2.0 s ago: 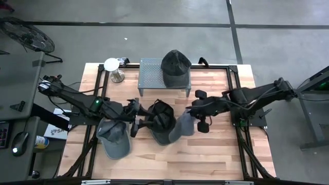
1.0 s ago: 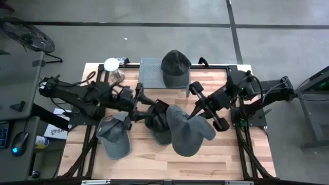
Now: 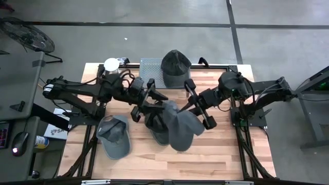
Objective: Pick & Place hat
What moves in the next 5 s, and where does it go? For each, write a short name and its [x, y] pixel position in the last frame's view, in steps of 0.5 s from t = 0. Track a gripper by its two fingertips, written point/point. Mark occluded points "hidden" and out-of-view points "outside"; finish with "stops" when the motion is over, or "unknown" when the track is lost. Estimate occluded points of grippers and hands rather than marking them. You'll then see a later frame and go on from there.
blue-gray baseball cap: [181, 126] [176, 117] [176, 109] [176, 105] [178, 103] [179, 101] [178, 99] [178, 98] [178, 93] [165, 80] [157, 72]
robot's left gripper: [168, 101]/[164, 109] [167, 96]/[167, 104] [165, 96]/[167, 104] [163, 87]/[167, 95] [171, 88]/[175, 96] [172, 89]/[174, 93] [173, 91]/[173, 91] [172, 89]/[172, 89] [171, 87]/[171, 87] [157, 74]/[157, 74] [146, 67]/[146, 67]
robot's right gripper: [178, 113]/[178, 113] [173, 100]/[173, 100] [172, 96]/[172, 96] [172, 91]/[172, 91] [172, 91]/[172, 91] [172, 90]/[172, 90] [173, 90]/[173, 90] [172, 87]/[171, 84] [177, 83]/[176, 73] [191, 66]/[193, 57] [206, 53]/[212, 45]

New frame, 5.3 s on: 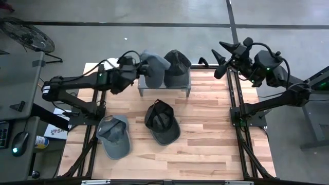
robot's left gripper: [146, 62]/[146, 62] [146, 60]/[146, 60] [145, 62]/[145, 62] [149, 61]/[149, 61] [150, 63]/[150, 63] [151, 61]/[151, 61] [151, 58]/[151, 58] [153, 59]/[153, 59] [154, 62]/[157, 60] [155, 63]/[159, 62] [154, 60]/[158, 59]
robot's right gripper: [211, 50]/[218, 43] [213, 52]/[220, 46] [213, 53]/[220, 46] [213, 53]/[220, 46] [209, 60]/[215, 53] [191, 75]/[193, 70] [189, 75]/[189, 75] [190, 78]/[190, 78] stops

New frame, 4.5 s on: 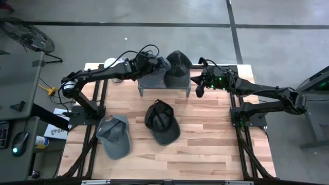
blue-gray baseball cap: [154, 70] [153, 69] [151, 69] [150, 68] [147, 69] stops
robot's left gripper: [155, 63]/[159, 62] [154, 60]/[158, 59] [155, 59]/[159, 58] [153, 57]/[157, 57] [154, 58]/[158, 58] [154, 57]/[158, 57] [145, 66]/[149, 69] [131, 84]/[133, 89] [133, 94]/[134, 101] [130, 85]/[132, 94] [130, 84]/[133, 92]

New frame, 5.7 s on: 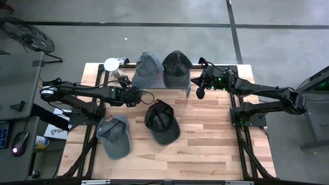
robot's left gripper: [131, 82]/[133, 90] [132, 80]/[134, 87] [133, 83]/[135, 86] [135, 86]/[136, 86] [138, 81]/[138, 81] [131, 84]/[131, 84] [130, 86]/[131, 85] [129, 89]/[130, 84] [132, 85]/[133, 80] [135, 82]/[135, 78] [136, 81]/[136, 79]

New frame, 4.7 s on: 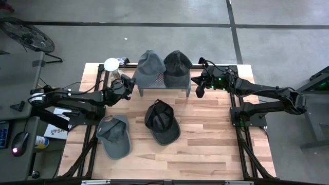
blue-gray baseball cap: [149, 68] [150, 68] [151, 69] [151, 69] [150, 68] [150, 68] [150, 68] [150, 67] [149, 63] [148, 60] [146, 58]
robot's left gripper: [135, 82]/[135, 79] [136, 79]/[136, 78] [137, 77]/[137, 76] [135, 75]/[135, 75] [135, 75]/[135, 74] [135, 75]/[135, 75] [135, 74]/[135, 74] [136, 74]/[136, 74] [134, 72]/[134, 72] [133, 70]/[133, 70] [132, 65]/[132, 64]

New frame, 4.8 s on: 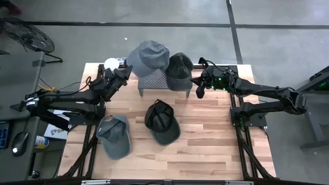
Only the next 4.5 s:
blue-gray baseball cap: [148, 58] [143, 59] [144, 64] [147, 64] [149, 64] [150, 66] [151, 67] [152, 68] [150, 69] [149, 71]
robot's left gripper: [133, 66]/[133, 66] [129, 68]/[129, 68] [131, 75]/[131, 75] [136, 73]/[136, 72] [141, 75]/[141, 75] [142, 77]/[142, 77] [144, 78]/[144, 78] [145, 80]/[145, 79] [147, 82]/[148, 81] [149, 85]/[151, 83]

